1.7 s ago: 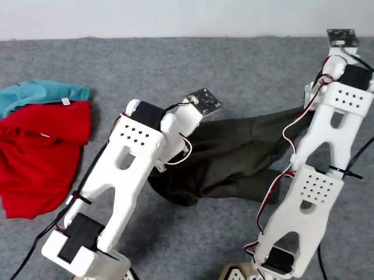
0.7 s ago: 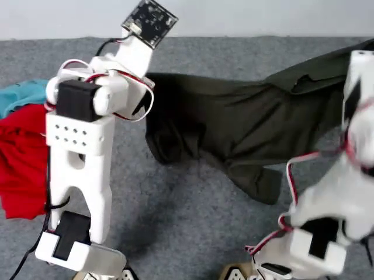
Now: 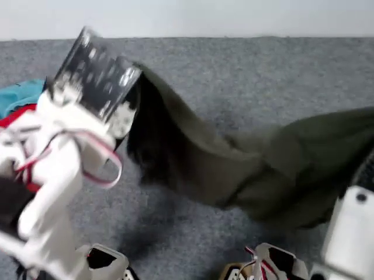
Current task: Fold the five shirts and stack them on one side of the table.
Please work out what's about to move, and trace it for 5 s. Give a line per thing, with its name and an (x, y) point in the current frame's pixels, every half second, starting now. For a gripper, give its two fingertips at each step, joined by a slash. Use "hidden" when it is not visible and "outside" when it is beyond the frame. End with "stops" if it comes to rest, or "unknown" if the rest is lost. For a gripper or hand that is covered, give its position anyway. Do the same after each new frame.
dark green printed t-shirt: (251, 160) (241, 154) (231, 147) (216, 139) (213, 140) (212, 145) (212, 149) (213, 154) (215, 159) (217, 162) (217, 164)
left gripper: (132, 82)/(136, 86) (126, 82)/(129, 86) (120, 82)/(123, 86) (131, 69)/(134, 72) (134, 79)/(136, 82) (134, 97)/(136, 100) (133, 115)/(136, 117) (133, 124)/(136, 127) (133, 143)/(136, 145) (131, 162)/(134, 164) (131, 166)/(133, 167)
right gripper: outside outside (352, 61)/(357, 61) (314, 42)/(318, 43) (300, 55)/(304, 56) (295, 77)/(299, 78) (290, 100)/(293, 100) (285, 125)/(288, 126) (283, 161)/(286, 162) (287, 183)/(291, 184) (282, 201)/(285, 203)

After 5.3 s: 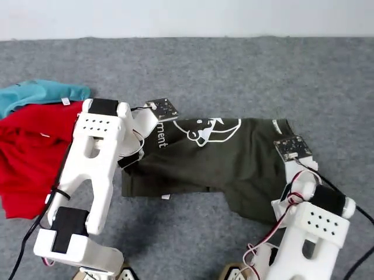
left gripper: (131, 170)/(133, 171) (131, 171)/(134, 172) (130, 168)/(135, 168) (131, 166)/(136, 166) (145, 171)/(149, 170) (158, 175)/(162, 174) (143, 148)/(146, 147) (137, 149)/(140, 148) (141, 138)/(145, 136) (136, 158)/(140, 156) (134, 164)/(138, 163)
right gripper: (280, 209)/(284, 210) (284, 211)/(288, 212) (284, 211)/(288, 212) (284, 211)/(288, 212) (285, 210)/(288, 211) (285, 210)/(288, 211) (285, 210)/(288, 211) (284, 210)/(288, 211) (279, 211)/(285, 213) (273, 215)/(279, 217) (283, 221)/(287, 222)

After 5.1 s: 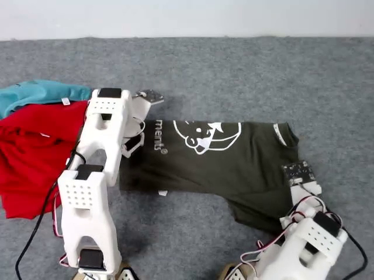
dark green printed t-shirt: (217, 166) (217, 167) (217, 167) (217, 167) (216, 167) (210, 167) (198, 168) (190, 169) stops
left gripper: (133, 164)/(137, 163) (126, 162)/(130, 161) (126, 175)/(130, 174) (126, 187)/(130, 186) (124, 193)/(128, 192) (115, 190)/(119, 189) (98, 190)/(103, 189) (89, 185)/(95, 183) (79, 160)/(84, 159) (69, 166)/(73, 164) (60, 175)/(65, 174)
right gripper: (286, 222)/(290, 223) (292, 217)/(296, 218) (289, 218)/(294, 220) (287, 220)/(291, 221) (280, 214)/(284, 214) (272, 201)/(277, 201) (273, 196)/(277, 196) (273, 195)/(278, 195) (272, 196)/(277, 195) (265, 213)/(269, 206) (257, 226)/(260, 217)

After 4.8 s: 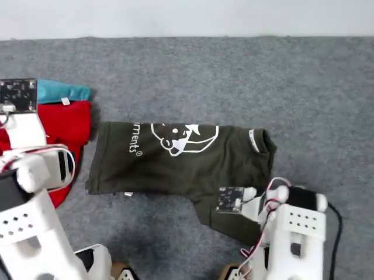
dark green printed t-shirt: (189, 169) (188, 167) (188, 167) (186, 164) (182, 159) (180, 157) stops
left gripper: (63, 174)/(67, 173) (57, 177)/(61, 176) (53, 180)/(57, 178) stops
right gripper: (260, 225)/(263, 214) (253, 227)/(255, 220) (249, 226)/(250, 223) (248, 208)/(249, 205) (243, 182)/(245, 180) (237, 174)/(240, 171) (232, 175)/(236, 172) (226, 177)/(231, 173) (218, 176)/(223, 172) (209, 171)/(213, 169) (191, 164)/(194, 161)

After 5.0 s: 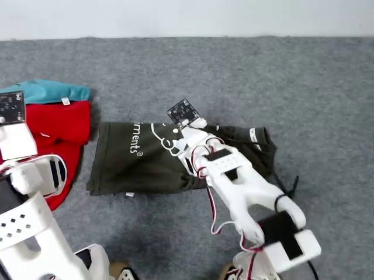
dark green printed t-shirt: (179, 157) (179, 157) (179, 157) (179, 157) (179, 157) (179, 157) (179, 157) (185, 157) (203, 157) (216, 156) (223, 155)
left gripper: (55, 181)/(59, 180) (55, 181)/(59, 180) (55, 181)/(59, 180) (63, 179)/(67, 178) (93, 173)/(100, 169) (90, 170)/(108, 168) (96, 169)/(104, 168) (114, 160)/(118, 159) (164, 154)/(167, 154) (221, 150)/(224, 152) (257, 146)/(260, 149)
right gripper: (191, 164)/(194, 161) (191, 141)/(194, 138) (190, 162)/(193, 159) (192, 173)/(196, 170) (210, 155)/(214, 152) (222, 154)/(226, 151) (230, 158)/(234, 156) (236, 159)/(240, 157) (273, 160)/(277, 159) (302, 170)/(307, 170) (317, 180)/(322, 181)

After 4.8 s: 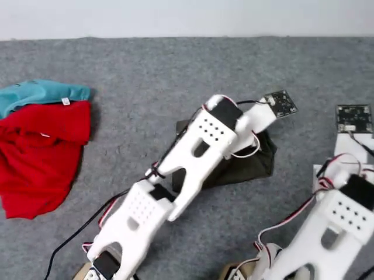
dark green printed t-shirt: (223, 155) (224, 155) (226, 155) (227, 155) (226, 154) (228, 155) (232, 157) (231, 157) (230, 157) stops
left gripper: (256, 148)/(258, 150) (259, 143)/(263, 147) (261, 138)/(267, 144) (241, 132)/(246, 137) (195, 127)/(199, 128) (192, 132)/(195, 134) (193, 134)/(197, 136) (193, 135)/(197, 136) (194, 138)/(198, 139) (195, 143)/(199, 143) (197, 146)/(200, 147)
right gripper: (317, 177)/(322, 178) (317, 185)/(322, 186) (317, 192)/(322, 193) (297, 195)/(302, 195) (251, 191)/(256, 188) (226, 181)/(231, 177) (248, 176)/(252, 174) (273, 174)/(278, 174) (272, 164)/(277, 164) (253, 148)/(257, 147) (242, 133)/(246, 131)

